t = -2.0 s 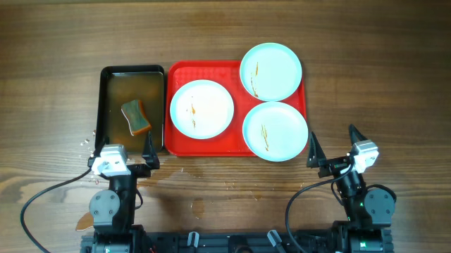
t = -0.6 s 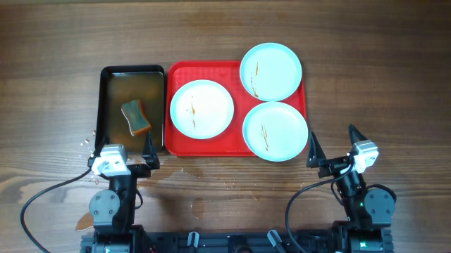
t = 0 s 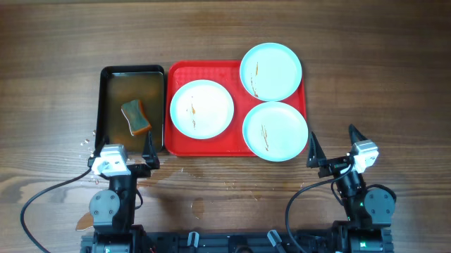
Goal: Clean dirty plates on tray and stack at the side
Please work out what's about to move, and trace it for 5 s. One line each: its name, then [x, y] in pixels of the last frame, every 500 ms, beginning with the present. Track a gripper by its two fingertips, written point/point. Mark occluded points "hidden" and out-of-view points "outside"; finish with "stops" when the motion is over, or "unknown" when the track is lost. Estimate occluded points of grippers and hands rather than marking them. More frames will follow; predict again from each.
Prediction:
robot's left gripper: [108, 136]/[146, 133] [108, 136]/[146, 133] [110, 132]/[149, 130] [113, 107]/[151, 102] [128, 93]/[162, 84] [97, 110]/[126, 89] [105, 113]/[131, 95] [115, 118]/[130, 106] [132, 118]/[144, 111] [137, 121]/[137, 121] [128, 105]/[128, 105]
robot's right gripper: [312, 133]/[348, 125] [312, 133]/[348, 125] [306, 136]/[342, 120] [306, 92]/[338, 83] [286, 53]/[311, 55] [229, 96]/[244, 96] [231, 105]/[235, 105] [230, 105]/[230, 106] stops

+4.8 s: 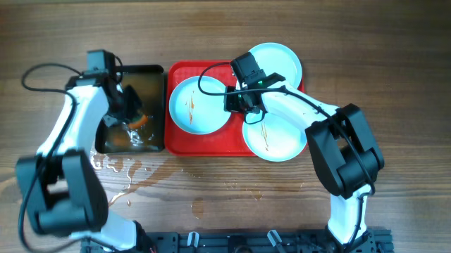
light blue plate: [200, 105] [199, 106] [198, 107] [198, 107] [198, 107] [198, 107] [199, 107] [199, 108] [198, 110] [199, 110] [200, 114]
green and orange sponge: [135, 114] [135, 105] [135, 102] [135, 103] [169, 103] [191, 108] [199, 115] [202, 119] [184, 110] [216, 117] [189, 123]
robot's left gripper: [133, 114]/[133, 114] [133, 104]/[133, 104] [134, 103]/[134, 103] [134, 103]/[134, 103] [167, 99]/[167, 99] [189, 117]/[189, 117] [188, 101]/[188, 101] [203, 122]/[203, 122] [178, 113]/[178, 113] [216, 118]/[217, 118] [186, 127]/[186, 127]

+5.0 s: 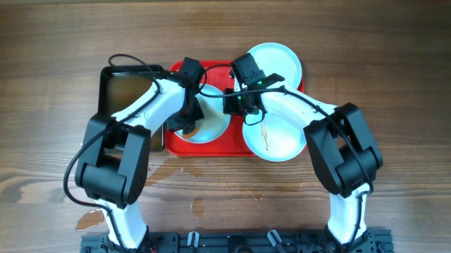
light blue plate: [200, 114] [199, 111] [199, 112] [199, 113] [196, 107] [218, 89] [227, 74] [251, 70] [298, 67] [328, 78] [347, 99]
green and orange sponge: [189, 123] [193, 116] [193, 120] [177, 118] [152, 98] [145, 96] stops
robot's left gripper: [186, 127]/[186, 127] [209, 100]/[209, 100] [185, 134]/[186, 134] [174, 104]/[174, 104] [143, 98]/[143, 98] [142, 95]/[143, 95] stops
robot's right gripper: [227, 108]/[227, 108] [227, 108]/[227, 108] [226, 109]/[226, 109] [222, 107]/[228, 108] [223, 105]/[223, 105] [252, 79]/[253, 79] [245, 83]/[246, 83] [249, 79]/[250, 79] [283, 81]/[284, 81] [383, 117]/[383, 117] [353, 109]/[359, 116]

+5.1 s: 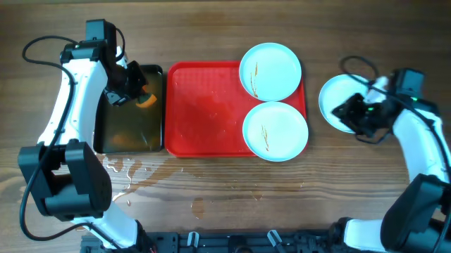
light blue plate: [275, 131] [273, 137] [240, 122] [217, 115] [216, 117] [215, 112] [214, 113] [214, 110] [213, 113] stops
green and orange sponge: [145, 95] [145, 94] [145, 94] [150, 92] [168, 92] [199, 99] [213, 124] [200, 100] [199, 107] [198, 113] [218, 116]
robot's left gripper: [142, 93]/[142, 93] [142, 92]/[142, 92] [142, 92]/[142, 92] [142, 92]/[142, 92] [169, 87]/[169, 87] [199, 99]/[200, 99] [215, 126]/[215, 126] [198, 101]/[198, 101] [227, 126]/[227, 126] [199, 107]/[199, 107] [218, 123]/[218, 123]
robot's right gripper: [332, 112]/[339, 118] [301, 135]/[310, 138] [276, 135]/[276, 135] [239, 122]/[250, 127] [242, 114]/[247, 116] [243, 120]/[243, 120] stops

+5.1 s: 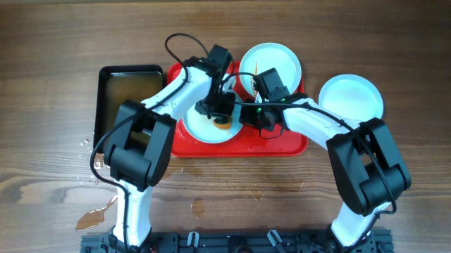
light blue plate: [213, 114] [211, 116] [213, 113] [213, 112] [211, 115] [208, 112] [219, 102] [240, 88] [254, 72] [269, 115] [272, 123]
green and orange sponge: [223, 116] [194, 115] [198, 109] [204, 107] [214, 116] [167, 91] [148, 83] stops
robot's left gripper: [224, 116]/[224, 116] [188, 119]/[188, 119] [228, 124]/[228, 124] [188, 112]/[188, 112] [214, 117]/[214, 117] [148, 81]/[148, 81] [144, 84]/[144, 84] stops
robot's right gripper: [241, 119]/[242, 119] [241, 120]/[241, 120] [243, 118]/[243, 118] [240, 119]/[241, 119] [240, 120]/[240, 120] [238, 115]/[239, 116] [253, 104]/[253, 104] [274, 89]/[274, 89] [268, 74]/[268, 74] [263, 90]/[264, 90] [294, 123]/[308, 127]

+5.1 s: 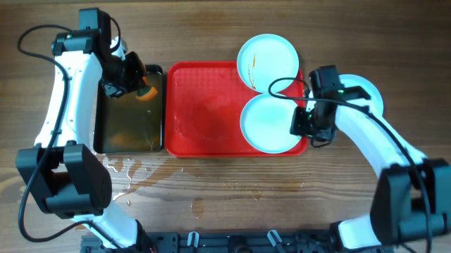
light blue plate: [272, 123] [263, 123] [242, 122] [246, 97] [282, 94] [339, 101] [351, 102] stops
light blue plate: [268, 63] [268, 63] [268, 63] [268, 63] [268, 63] [268, 63] [268, 63] [268, 63] [268, 63] [260, 88] [244, 105]
robot's right gripper: [291, 130]/[305, 134] [282, 134]/[289, 135] [274, 118]/[274, 118] [272, 100]/[272, 100] [325, 89]/[326, 89] [375, 119]/[380, 123] [288, 62]/[305, 70] [278, 93]/[291, 97] [271, 79]/[283, 85] [249, 111]/[259, 114] [261, 89]/[276, 90]

